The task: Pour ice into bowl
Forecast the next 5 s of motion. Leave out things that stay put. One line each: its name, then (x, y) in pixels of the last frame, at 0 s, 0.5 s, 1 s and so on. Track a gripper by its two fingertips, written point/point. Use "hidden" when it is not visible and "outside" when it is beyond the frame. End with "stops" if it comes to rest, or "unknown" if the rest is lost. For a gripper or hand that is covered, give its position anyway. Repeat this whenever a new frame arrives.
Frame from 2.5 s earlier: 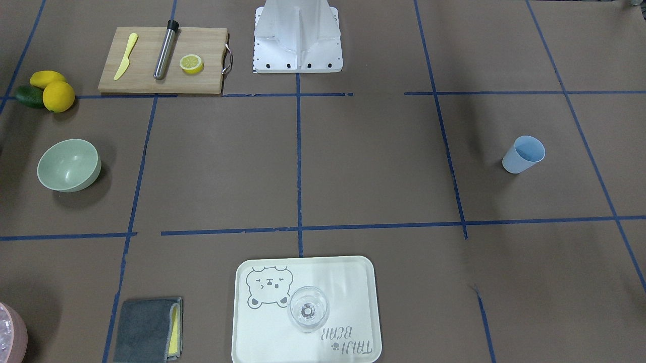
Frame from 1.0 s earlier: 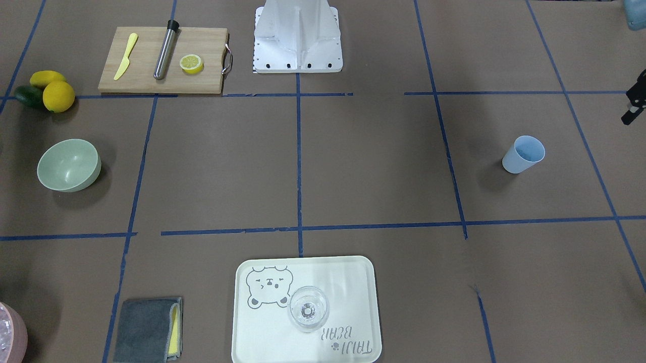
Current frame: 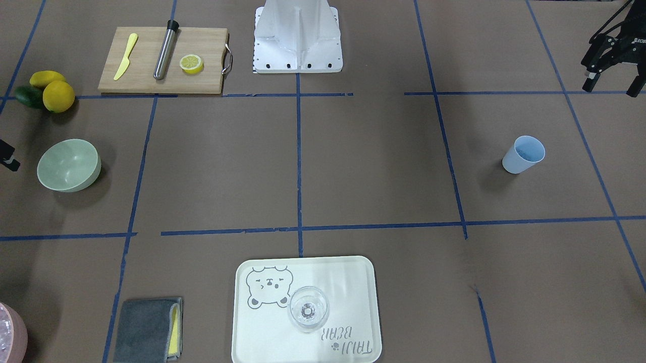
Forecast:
pale green bowl: (69, 165) (69, 165) (69, 164) (69, 160) (88, 158) (113, 157) (214, 149) (280, 149) (319, 155) (359, 160) (371, 161)
robot's left gripper: (629, 96)/(587, 91) (614, 100)/(574, 97) (607, 102)/(567, 98) (604, 103)/(564, 100) (588, 107)/(549, 104) (581, 105)/(543, 103) (565, 107)/(529, 107) (551, 116)/(517, 118) (540, 122)/(506, 123) (536, 127)/(503, 129) (533, 132)/(500, 134)
robot's right gripper: (14, 169)/outside (51, 164)/(17, 165) (64, 162)/(31, 163) (61, 164)/(47, 165) (55, 157)/(52, 157) (83, 159)/(81, 159) (196, 155)/(194, 155) (280, 146)/(278, 146) (327, 168)/(325, 168) (342, 167)/(340, 166) (347, 155)/(345, 155)

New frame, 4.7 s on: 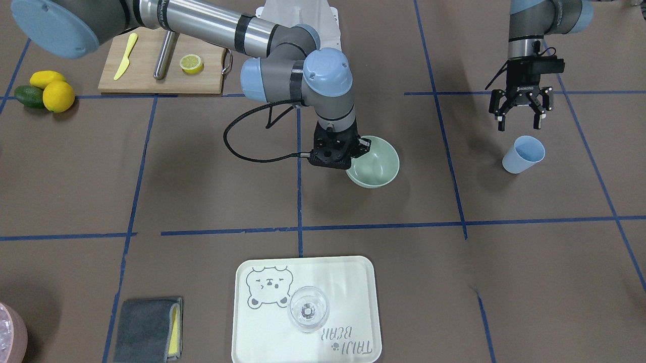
light blue cup: (524, 154) (524, 154) (524, 154) (524, 154) (523, 155) (525, 156) (525, 157) (526, 158) (516, 156) (505, 154) (492, 152)
clear ice cubes: hidden hidden hidden hidden hidden hidden hidden (526, 159) (516, 157) (505, 155) (492, 153)
robot's left gripper: (536, 129)/(503, 131) (531, 134)/(498, 136) (529, 138)/(497, 140) (536, 142)/(504, 144) (537, 152)/(503, 154) (537, 159)/(504, 162) (540, 163)/(510, 165) (535, 167)/(508, 168) (537, 165)/(507, 165) (516, 166)/(485, 164) (509, 163)/(477, 162)
robot's right gripper: (345, 162)/(343, 162) (348, 154)/(345, 154) (364, 150)/(335, 147) (362, 153)/(327, 149) (326, 166)/(289, 161) (304, 171)/(267, 168) (303, 171)/(266, 168) (298, 169)/(260, 166) (268, 151)/(230, 151) (256, 144)/(219, 144) (255, 142)/(218, 143)

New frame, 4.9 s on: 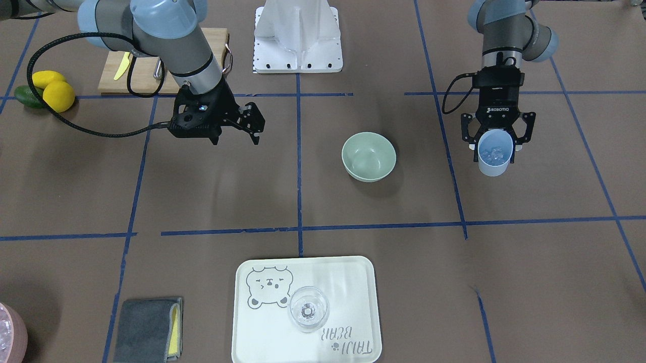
light blue cup: (495, 152) (465, 148) (435, 144) (422, 141) (414, 138) (410, 137) (413, 138) (416, 140) stops
clear ice cubes: (495, 153) (465, 149) (435, 145) hidden hidden hidden hidden (366, 162) stops
robot's left gripper: (510, 164)/(478, 162) (487, 160)/(456, 158) (452, 155)/(423, 155) (435, 150)/(408, 153) (419, 143)/(398, 148) (420, 140)/(407, 148) (417, 141)/(414, 150) (416, 142)/(419, 150) stops

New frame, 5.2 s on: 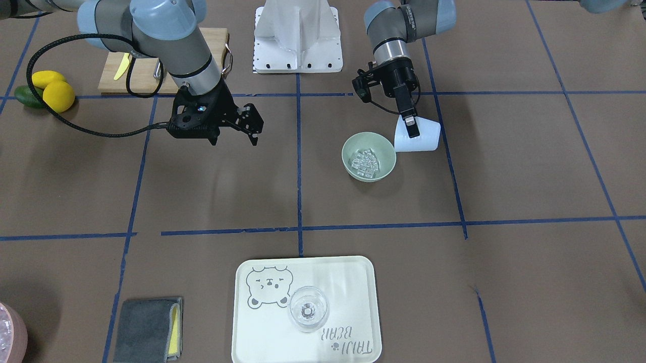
light blue cup: (417, 134) (414, 125) (444, 134) (477, 146) (505, 148) (531, 146) (549, 144) (541, 146) (532, 151) (526, 155) (524, 154)
robot's left gripper: (415, 135)/(418, 142) (417, 131)/(412, 135) (438, 145)/(422, 145) (484, 159)/(459, 155) (526, 155)/(496, 150) (544, 156)/(513, 151) (565, 155)/(536, 152) (551, 155)/(525, 153) (539, 162)/(514, 161) (540, 162)/(512, 161) (542, 157)/(507, 155)
robot's right gripper: (254, 143)/(217, 143) (256, 142)/(219, 142) (258, 141)/(221, 141) (258, 141)/(221, 141) (258, 140)/(221, 141) (259, 139)/(222, 139) (260, 137)/(223, 138) (261, 135)/(224, 136) (262, 134)/(225, 135) stops

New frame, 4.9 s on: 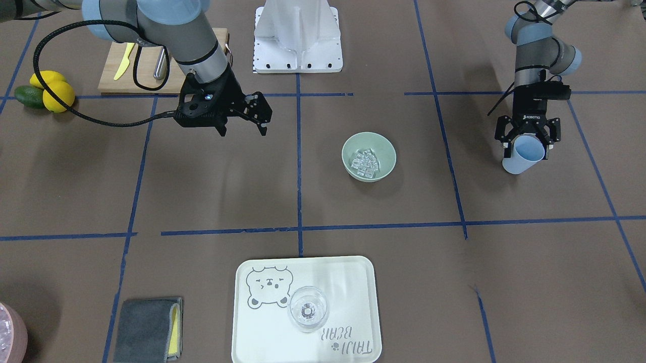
pale green bowl: (368, 157) (368, 157) (368, 157) (368, 157) (368, 157) (370, 154) (372, 150) (359, 132) (270, 138) (168, 148) (75, 158)
clear ice cubes: (365, 162) (365, 162) (365, 162) (365, 162) (365, 162) (367, 160) (369, 156) (357, 138) (273, 143) (177, 153) (89, 162)
robot's left gripper: (542, 159)/(507, 157) (544, 143)/(508, 138) (543, 140)/(506, 133) (568, 149)/(528, 139) (592, 155)/(547, 146) (607, 163)/(559, 157) (624, 172)/(573, 165) outside/(596, 157) outside/(637, 138) outside outside
robot's right gripper: (265, 132)/(228, 133) (273, 127)/(236, 129) (300, 125)/(264, 127) (335, 145)/(300, 146) (354, 158)/(320, 158) (350, 159)/(328, 159) (346, 154)/(344, 154) (338, 138)/(336, 138) (245, 132)/(243, 132) (125, 159)/(123, 159) (49, 163)/(47, 163)

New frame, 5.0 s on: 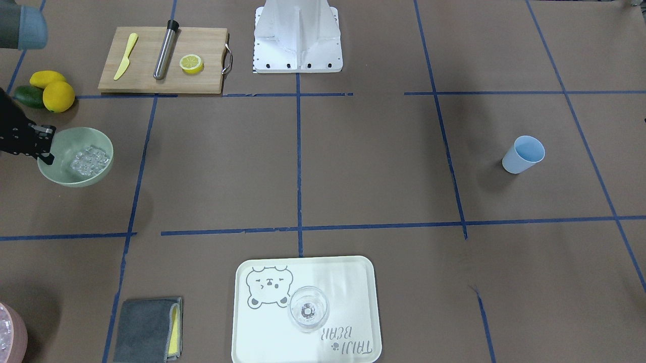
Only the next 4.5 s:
pale green bowl: (76, 157) (67, 164) (60, 170) stops
clear ice cubes: (90, 161) (81, 168) (73, 174) stops
robot's right gripper: (52, 162)/(50, 162) (38, 171)/(37, 171) (38, 174)/(36, 174) (43, 173)/(39, 173) (51, 165)/(17, 167) outside outside outside outside outside

